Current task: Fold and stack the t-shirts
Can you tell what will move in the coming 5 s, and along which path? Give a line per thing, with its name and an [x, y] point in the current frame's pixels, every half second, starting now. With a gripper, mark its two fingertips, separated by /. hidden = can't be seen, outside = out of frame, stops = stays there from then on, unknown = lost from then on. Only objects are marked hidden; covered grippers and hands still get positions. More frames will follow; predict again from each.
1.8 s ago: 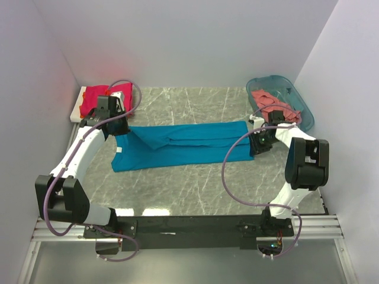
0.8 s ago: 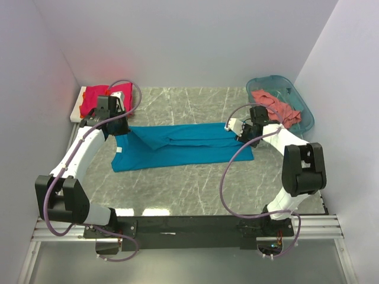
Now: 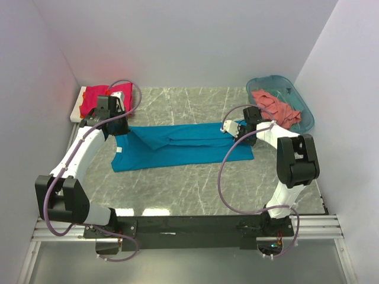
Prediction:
robot's left gripper: [129, 131]/[129, 131] [129, 131]/[129, 131] [127, 133]/[127, 133] [126, 141]/[126, 141] [128, 146]/[128, 146] [128, 153]/[128, 153] [129, 168]/[129, 168] [127, 169]/[127, 169] [129, 150]/[129, 150] [130, 143]/[130, 143] [131, 139]/[131, 139]
robot's right gripper: [247, 142]/[248, 141] [248, 139]/[248, 139] [252, 143]/[252, 143] [257, 161]/[257, 161] [259, 164]/[259, 164] [260, 171]/[260, 171] [259, 174]/[259, 174] [257, 171]/[257, 171] [254, 157]/[254, 157] [253, 149]/[253, 149] [253, 149]/[253, 149]

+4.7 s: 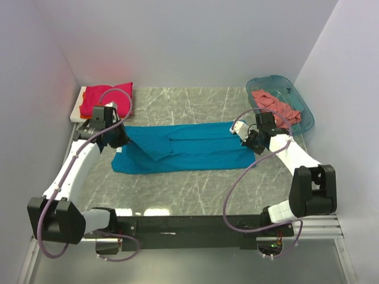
robot's left gripper: [130, 141]/[130, 141] [130, 137]/[130, 137] [130, 138]/[130, 138] [131, 138]/[131, 138] [132, 135]/[132, 135] [135, 127]/[135, 127] [137, 128]/[137, 128] [141, 127]/[141, 127] [145, 125]/[145, 125] [149, 122]/[149, 122] [154, 123]/[154, 123]
robot's right gripper: [253, 149]/[253, 149] [253, 147]/[253, 147] [253, 148]/[253, 148] [250, 143]/[254, 139] [243, 135]/[248, 131] [239, 145]/[243, 140] [238, 146]/[242, 141] stops

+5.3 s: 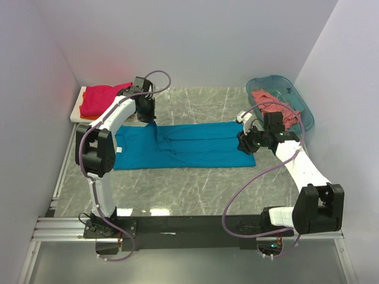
robot's left gripper: [154, 123]/[154, 123] [154, 122]/[154, 122] [135, 117]/[152, 116] [98, 134]/[119, 126] [95, 140]/[116, 132] [95, 140]/[117, 132] [96, 140]/[117, 132] [96, 140]/[117, 132] [114, 149]/[130, 137] [122, 173]/[126, 159] [120, 168]/[123, 159]
robot's right gripper: [238, 148]/[241, 144] [238, 148]/[242, 144] [229, 147]/[232, 141] [167, 144]/[170, 138] [156, 146]/[159, 141] [160, 151]/[162, 147] [164, 146]/[164, 145] [181, 133]/[187, 127] [202, 146]/[208, 130] [228, 168]/[229, 154] [230, 169]/[231, 156]

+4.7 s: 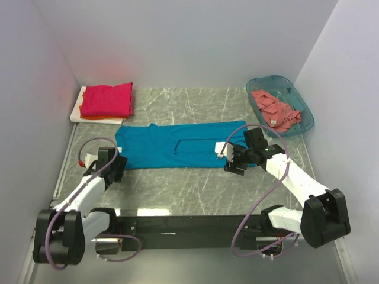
teal t-shirt: [182, 146] [182, 146] [181, 147] [181, 149] [188, 153] [197, 158] [197, 159] [197, 159] [197, 159] [199, 155] [201, 152]
robot's left gripper: [121, 173]/[125, 160] [121, 165]/[121, 165] [118, 166]/[118, 166] [119, 171]/[119, 171] [126, 171]/[126, 171] [133, 164]/[133, 163] [129, 152]/[135, 145] [148, 130]/[155, 125] [145, 134]/[149, 131] [153, 124]/[156, 123] [168, 104]/[174, 100]
robot's right gripper: [228, 170]/[230, 156] [231, 169]/[232, 155] [234, 172]/[232, 161] [236, 165]/[235, 161] [247, 174]/[247, 174] [253, 194]/[252, 183] [229, 170]/[231, 159] [227, 163]/[232, 153] [229, 162]/[234, 152] [230, 162]/[235, 152] [220, 172]/[223, 161]

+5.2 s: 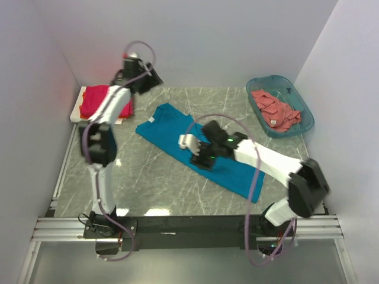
teal t-shirt: [201, 151] [201, 151] [201, 150] [199, 151] [198, 153] [198, 153] [198, 153] [207, 148] [217, 144] stops
robot's left gripper: [150, 89]/[162, 82] [88, 112]/[106, 101] [89, 143]/[107, 133] [93, 148]/[110, 138] [98, 149]/[114, 139] [99, 148]/[115, 139] [99, 148]/[115, 138] [102, 147]/[118, 139] [144, 146]/[154, 139] [165, 120]/[170, 115] [171, 114]/[171, 113]
robot's right gripper: [199, 168]/[201, 157] [169, 160]/[173, 150] [169, 154]/[169, 154] [152, 149]/[155, 144] [191, 119]/[199, 114] [191, 128]/[198, 126] [195, 129]/[195, 129] [216, 120]/[216, 120] [224, 119]/[229, 119] [221, 135]/[227, 129] [218, 163]/[222, 154]

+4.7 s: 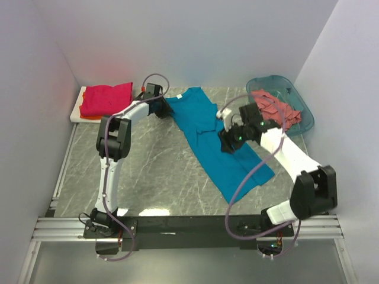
teal t-shirt: [217, 144] [216, 143] [216, 143] [216, 143] [216, 143] [206, 153] [203, 156] stops
robot's left gripper: [170, 116]/[174, 112] [168, 113]/[169, 112] [149, 109]/[151, 108] [157, 107]/[163, 103] [157, 114]/[163, 110] [139, 100]/[150, 95] [119, 121]/[136, 116] [121, 132]/[139, 130] stops
robot's right gripper: [221, 150]/[227, 143] [215, 173]/[218, 163] [210, 184]/[213, 173] [212, 185]/[215, 176] [213, 183]/[213, 183] [188, 192]/[188, 191] [196, 153]/[205, 137] [212, 117]/[220, 119] [214, 111]/[220, 114] [215, 114]/[218, 116] [215, 115]/[217, 116]

